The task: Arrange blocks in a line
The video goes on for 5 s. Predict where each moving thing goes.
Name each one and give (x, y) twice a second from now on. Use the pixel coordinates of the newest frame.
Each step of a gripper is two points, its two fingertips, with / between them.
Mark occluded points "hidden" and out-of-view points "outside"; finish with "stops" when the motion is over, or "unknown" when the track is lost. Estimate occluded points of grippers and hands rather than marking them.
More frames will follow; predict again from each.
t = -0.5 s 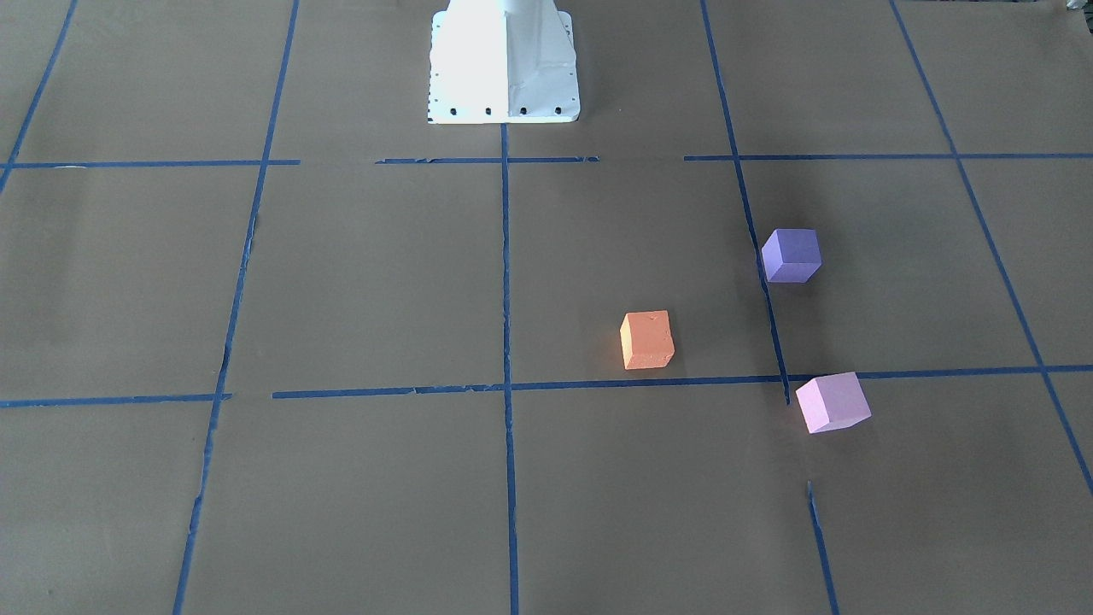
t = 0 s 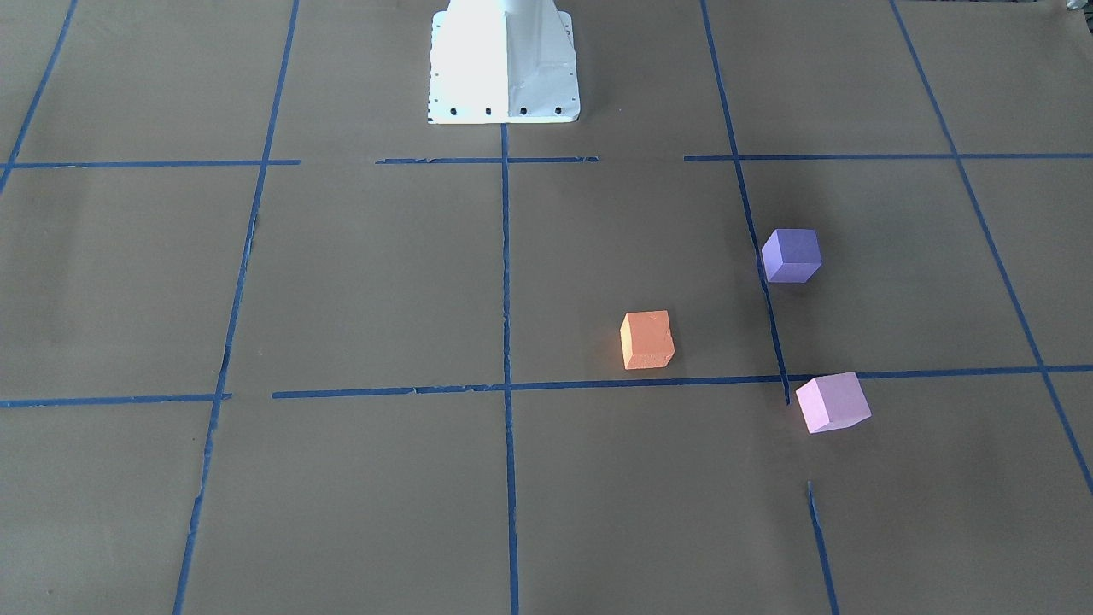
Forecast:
orange block: (647, 340) (647, 340) (647, 340) (646, 340) (645, 341) (649, 341) (706, 336) (763, 330) (789, 327) (796, 325) (804, 323)
robot's left gripper: outside (1014, 324)/(949, 299) (784, 331)/(723, 319) (686, 335)/(625, 335) (660, 339)/(601, 342) (655, 335)/(599, 338) (667, 345)/(632, 348) (757, 329)/(723, 326) (816, 323)/(782, 316) (827, 318)/(774, 311) (893, 324)/(829, 316)

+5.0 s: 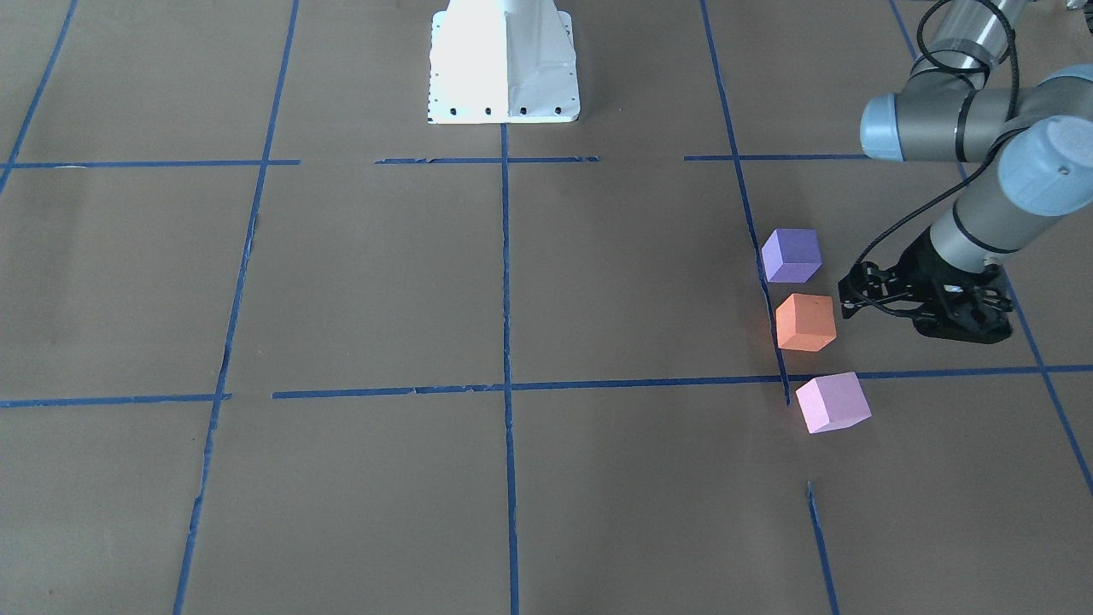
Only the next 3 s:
robot's left gripper: (908, 325)/(843, 316) outside/(1047, 290) outside outside stops

